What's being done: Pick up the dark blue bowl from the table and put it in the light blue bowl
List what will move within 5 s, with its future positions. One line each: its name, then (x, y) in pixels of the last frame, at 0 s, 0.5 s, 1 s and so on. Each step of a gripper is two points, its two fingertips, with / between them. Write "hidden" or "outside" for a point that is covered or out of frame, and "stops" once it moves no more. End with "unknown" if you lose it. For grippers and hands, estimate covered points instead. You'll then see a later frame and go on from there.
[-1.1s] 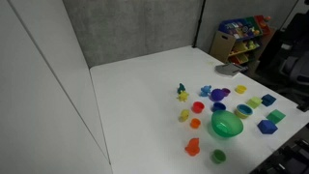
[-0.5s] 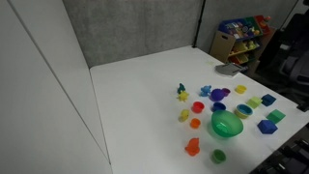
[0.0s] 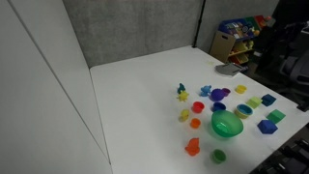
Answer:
dark blue bowl: (219, 108) (219, 108) (219, 108) (219, 108) (219, 108) (219, 108) (219, 108) (219, 108) (225, 105) (232, 102) (239, 100)
gripper: (276, 57)/(257, 63) (259, 69)/(242, 74) (250, 80)/(235, 84) (247, 86)/(234, 89) (247, 87)/(233, 91) (241, 93)/(229, 96) (238, 99)/(226, 102) (233, 104)/(222, 107) (228, 107)/(223, 109) (229, 104)/(227, 105) (244, 99)/(243, 99)

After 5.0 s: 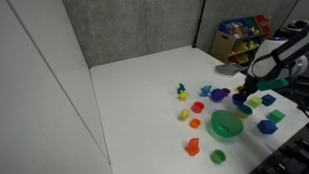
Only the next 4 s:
dark blue bowl: (239, 100) (249, 101) (251, 104) (248, 107) (246, 109) stops
gripper: (244, 99)/(243, 99) (259, 101)/(257, 101) (257, 103)/(255, 103) (253, 105)/(252, 105) (255, 107)/(249, 107) (259, 103)/(246, 103) (266, 92)/(253, 96) (287, 73)/(273, 80) outside/(303, 62)

